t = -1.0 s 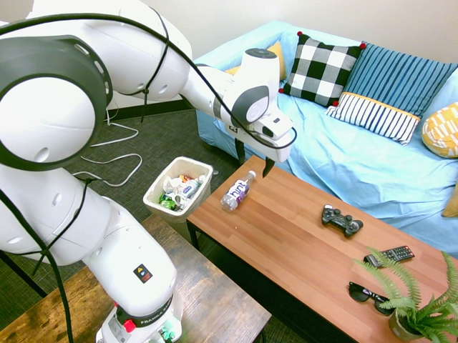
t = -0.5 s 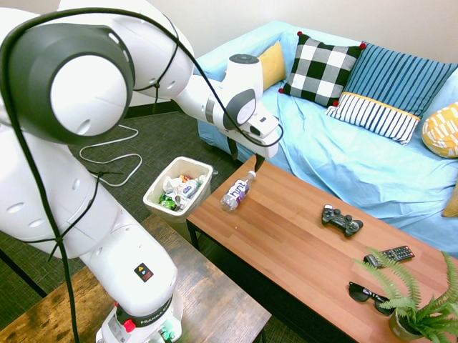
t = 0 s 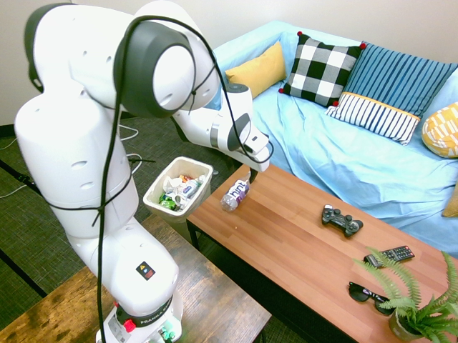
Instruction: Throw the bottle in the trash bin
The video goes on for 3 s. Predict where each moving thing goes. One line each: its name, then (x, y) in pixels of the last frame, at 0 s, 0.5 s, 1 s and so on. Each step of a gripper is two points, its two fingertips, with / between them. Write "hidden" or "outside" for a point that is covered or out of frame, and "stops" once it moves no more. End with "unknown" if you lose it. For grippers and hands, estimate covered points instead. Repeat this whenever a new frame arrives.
clear plastic Hint bottle: (238, 192) (238, 192) (238, 192) (238, 192) (230, 185) (199, 155) (182, 161)
gripper: (252, 183)/(234, 172) (246, 193)/(229, 184) (244, 201)/(229, 191) (244, 204)/(228, 194) (243, 197)/(234, 191) (206, 159)/(197, 158) (184, 164)/(176, 164)

